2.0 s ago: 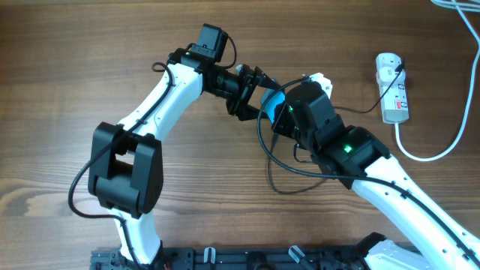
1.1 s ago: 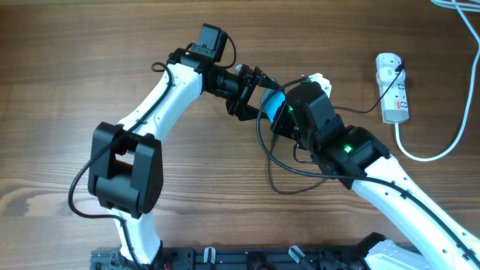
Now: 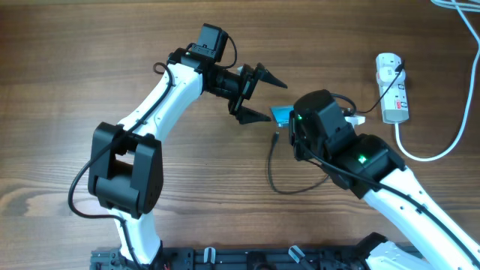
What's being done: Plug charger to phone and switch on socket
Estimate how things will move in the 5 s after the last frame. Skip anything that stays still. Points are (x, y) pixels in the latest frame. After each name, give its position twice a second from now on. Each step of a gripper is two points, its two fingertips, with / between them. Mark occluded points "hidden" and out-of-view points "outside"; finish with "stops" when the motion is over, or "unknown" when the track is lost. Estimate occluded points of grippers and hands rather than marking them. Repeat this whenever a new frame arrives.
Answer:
blue Galaxy smartphone: (293, 116) (285, 107) (286, 106) (287, 104) (283, 104) (223, 89) (167, 96) (155, 101) stops
robot's left gripper: (271, 119)/(286, 88) (278, 118)/(289, 95) (280, 113)/(286, 100) (282, 109)/(285, 103) (282, 105)/(282, 104) (226, 95)/(226, 95) (155, 94)/(156, 93) (154, 98)/(154, 98) stops
robot's right gripper: (293, 119)/(293, 120) (286, 110)/(286, 112) (288, 108)/(288, 110) (286, 107)/(286, 108) (287, 87)/(285, 124) (281, 116)/(316, 131) (269, 134)/(305, 145) (271, 144)/(286, 149) (268, 142)/(282, 145) (270, 142)/(281, 146) (271, 144)/(279, 147)

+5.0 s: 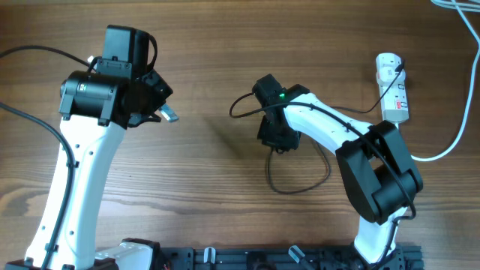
blue Galaxy smartphone: (155, 101) (155, 101) (155, 101) (164, 91) (206, 51) (230, 60) (246, 68) (251, 73) stops
black charging cable plug: hidden hidden hidden hidden (257, 133) (254, 132) (252, 131) (253, 128) stops
robot's left gripper: (154, 98)/(154, 98) (154, 98)/(154, 98) (154, 98)/(154, 98) (164, 88)/(164, 88) (210, 48)/(211, 48) (231, 63)/(231, 63) (252, 78)/(252, 78) stops
robot's right gripper: (271, 144)/(279, 147) (273, 146)/(277, 147) (273, 146)/(277, 147) (273, 147)/(274, 147) (256, 145)/(256, 145) (254, 149)/(255, 149) (252, 145)/(252, 144) (253, 141)/(253, 141) stops

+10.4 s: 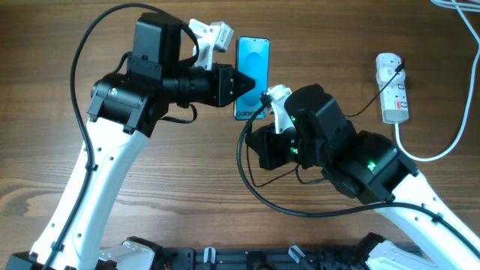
blue Galaxy smartphone: (252, 78) (250, 75) (245, 77) (241, 97) (251, 107) (250, 111) (250, 113) (245, 116) (239, 119) stops
black charging cable plug: (249, 126) (248, 123) (245, 125) (241, 140) (248, 140) (248, 140) (247, 144) (243, 147) (239, 150) stops
robot's left gripper: (252, 84)/(252, 84) (250, 82)/(250, 82) (251, 88)/(251, 88) (243, 103)/(243, 103) (251, 111)/(252, 111) (252, 116)/(252, 116) (248, 117)/(251, 116) (243, 123)/(252, 123) (224, 125)/(244, 124) (206, 107)/(241, 103) (177, 81)/(220, 73)
robot's right gripper: (248, 138)/(249, 138) (249, 133)/(249, 133) (253, 121)/(264, 116) (257, 139)/(297, 133) (258, 145)/(299, 143) (248, 149)/(288, 147) (256, 149)/(296, 149) (280, 139)/(320, 146) (293, 135)/(333, 144) (313, 123)/(353, 136) (391, 71)/(429, 95)

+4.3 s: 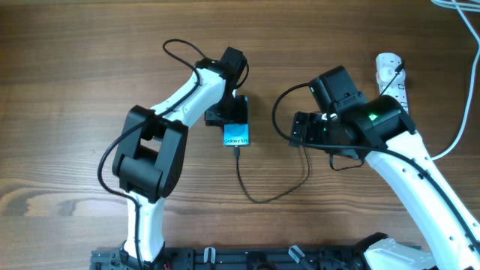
robot's left gripper: (220, 124)/(242, 123) (181, 81)/(223, 73) stops
robot's right gripper: (297, 134)/(338, 143) (355, 101)/(394, 120) (424, 56)/(460, 84) (424, 79)/(456, 102) (410, 85)/(438, 106) (410, 84)/(437, 106) (405, 86)/(430, 107) (403, 84)/(428, 106) (401, 86)/(426, 107) (395, 92)/(420, 114) (409, 84)/(442, 110)

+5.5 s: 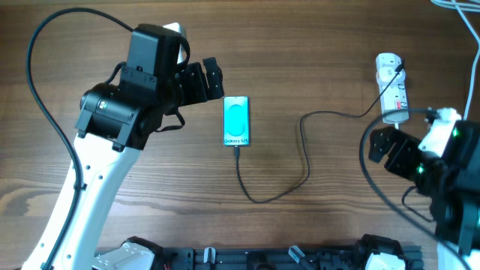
robot's left gripper: (177, 82)/(220, 74) (177, 82)/(220, 74) (177, 82)/(220, 74) (177, 82)/(220, 74) (177, 82)/(220, 74) (177, 82)/(220, 74) (177, 82)/(220, 74) (177, 82)/(220, 74) (177, 82)/(220, 74) (151, 125)/(192, 114) (148, 131)/(185, 138)
robot's right gripper: (373, 133)/(412, 150) (371, 132)/(409, 150) (356, 144)/(397, 152) (339, 157)/(382, 144) (337, 140)/(383, 127) (340, 140)/(382, 135) (347, 138)/(390, 136) stops

